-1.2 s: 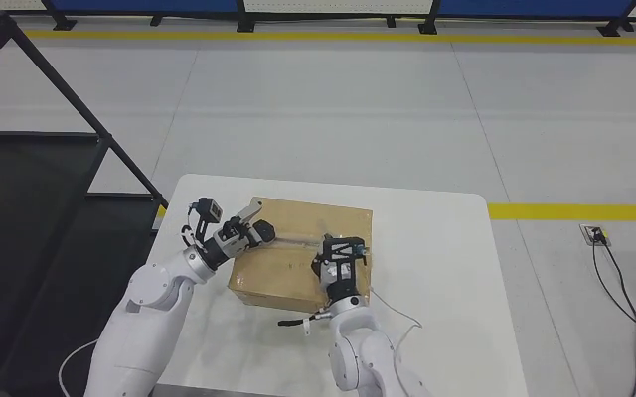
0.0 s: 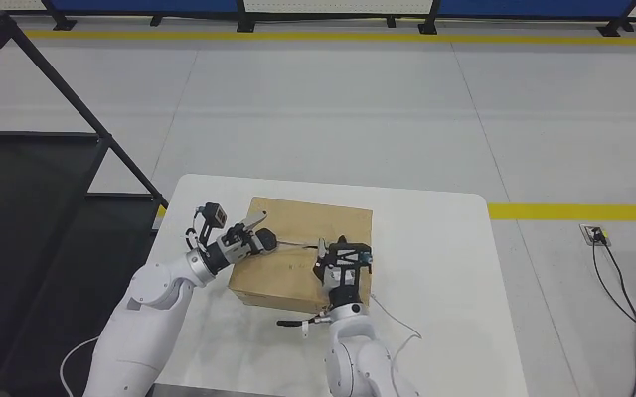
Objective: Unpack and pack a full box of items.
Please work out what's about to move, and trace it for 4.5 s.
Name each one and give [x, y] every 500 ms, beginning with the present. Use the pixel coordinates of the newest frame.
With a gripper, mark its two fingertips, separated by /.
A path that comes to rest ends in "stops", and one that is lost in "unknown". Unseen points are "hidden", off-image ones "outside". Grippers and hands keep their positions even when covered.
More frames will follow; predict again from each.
robot's left gripper: [273, 238]/[262, 211] [274, 240]/[262, 214] [272, 239]/[259, 213] [268, 235]/[252, 209] [236, 223]/[208, 198] [218, 227]/[184, 203] [216, 229]/[181, 206] [210, 231]/[172, 209] [203, 230]/[162, 209] [199, 228]/[158, 208]
robot's right gripper: [316, 238]/[342, 238] [297, 229]/[321, 225] [317, 238]/[318, 238] [343, 240]/[343, 240] [331, 238]/[331, 238] [306, 246]/[306, 246] [283, 252]/[284, 252] [263, 257]/[263, 257] [283, 231]/[284, 231] [361, 233]/[371, 224]

